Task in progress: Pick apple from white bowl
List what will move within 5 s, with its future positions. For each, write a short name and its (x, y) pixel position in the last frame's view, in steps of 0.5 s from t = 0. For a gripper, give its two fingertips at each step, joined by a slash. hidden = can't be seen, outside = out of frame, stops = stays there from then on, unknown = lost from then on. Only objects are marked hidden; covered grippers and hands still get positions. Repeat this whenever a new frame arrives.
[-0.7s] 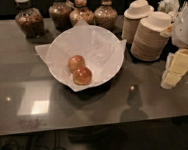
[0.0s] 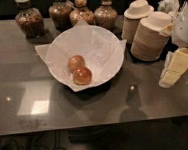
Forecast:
robot gripper: (160, 33)/(163, 85) (150, 33)/(152, 83) (138, 30)/(142, 81) (128, 29)/(132, 79) (124, 30)/(126, 79) (110, 39)/(110, 76) (100, 47)/(100, 71) (95, 51)/(95, 77) (90, 54)/(90, 82) (87, 56)/(88, 80) (84, 55)/(85, 76)

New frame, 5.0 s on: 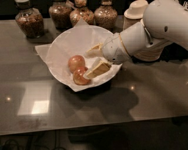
dark red apple: (82, 76) (82, 76) (82, 76) (81, 76) (81, 76) (81, 76) (81, 76) (81, 75) (83, 71) (85, 68) (87, 62)
pale red apple: (77, 64) (77, 64) (76, 64) (76, 63) (77, 62) (77, 62) (77, 62) (77, 63) (76, 66) (76, 69) (76, 69)
robot gripper: (84, 55)/(85, 76) (83, 58)/(83, 79) (81, 62)/(82, 81) (80, 65)/(81, 82) (80, 66)/(80, 83) (80, 66)/(80, 83) (80, 66)/(80, 83) (80, 65)/(81, 82) (82, 62)/(83, 79) (84, 58)/(86, 75) (87, 51)/(89, 69)

